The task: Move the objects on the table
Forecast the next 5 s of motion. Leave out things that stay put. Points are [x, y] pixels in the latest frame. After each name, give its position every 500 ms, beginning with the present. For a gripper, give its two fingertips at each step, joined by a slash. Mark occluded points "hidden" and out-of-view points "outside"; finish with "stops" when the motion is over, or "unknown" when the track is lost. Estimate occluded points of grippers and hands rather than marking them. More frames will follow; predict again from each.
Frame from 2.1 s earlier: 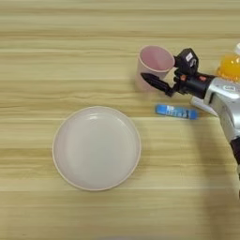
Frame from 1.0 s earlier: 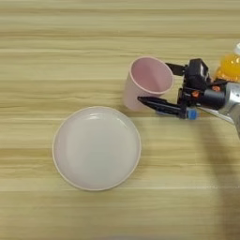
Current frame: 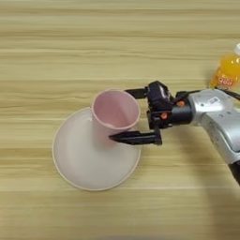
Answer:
pink plastic cup: [115, 117] [94, 130] [93, 133] [93, 135] stops
black robot gripper: [109, 137]/[112, 94] [89, 148]/[91, 107] [88, 151]/[90, 112] [88, 154]/[90, 114] [89, 155]/[89, 112] [91, 145]/[93, 104] [97, 138]/[100, 98] [107, 138]/[112, 100] [118, 142]/[125, 106] [130, 136]/[140, 105] [148, 117]/[163, 93]

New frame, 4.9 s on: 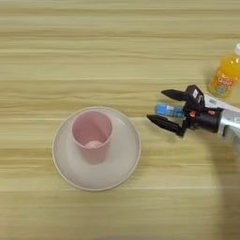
blue glue stick: [177, 112] [177, 112] [176, 113] [175, 115] [165, 114] [145, 113] [124, 113] [113, 115] [112, 119] [111, 124] [111, 127]
black robot gripper: [146, 116]/[161, 92] [156, 122]/[171, 100] [160, 124]/[172, 103] [162, 121]/[170, 108] [155, 119]/[161, 109] [135, 118]/[140, 108] [114, 118]/[119, 107] [105, 121]/[108, 110] [104, 125]/[108, 114] [103, 128]/[108, 111] [104, 119]/[113, 95]

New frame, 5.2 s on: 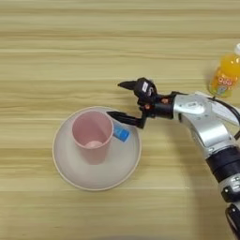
orange juice bottle: [228, 72] [228, 72] [228, 72] [228, 72] [228, 72] [228, 72] [217, 73] [198, 74] [180, 74] [162, 76] [145, 78]
black robot gripper: [106, 112]/[117, 85] [130, 85]/[147, 58] [167, 43]/[194, 20] [204, 28]/[233, 8] [213, 38]/[238, 19] [216, 53]/[238, 34] [206, 61]/[227, 43] [187, 65]/[206, 47] [169, 70]/[185, 52] [151, 73]/[166, 55] [133, 77]/[147, 57]

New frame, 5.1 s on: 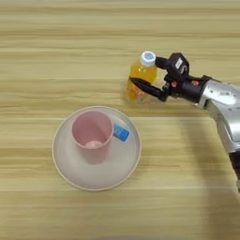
orange juice bottle: [142, 78] [136, 89] [135, 92] stops
black robot gripper: [129, 78]/[144, 57] [124, 89]/[137, 68] [124, 93]/[136, 72] [123, 96]/[136, 69] [123, 95]/[137, 67] [123, 81]/[143, 56] [136, 60]/[159, 34] [149, 39]/[175, 13] [196, 31]/[223, 9] [203, 74]/[222, 52] [203, 93]/[220, 72]

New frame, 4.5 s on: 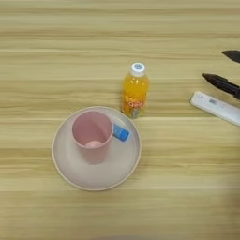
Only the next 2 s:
black robot gripper: [203, 74]/[222, 52] [203, 93]/[220, 72] [203, 104]/[221, 84] [204, 110]/[223, 90] [205, 115]/[225, 97]

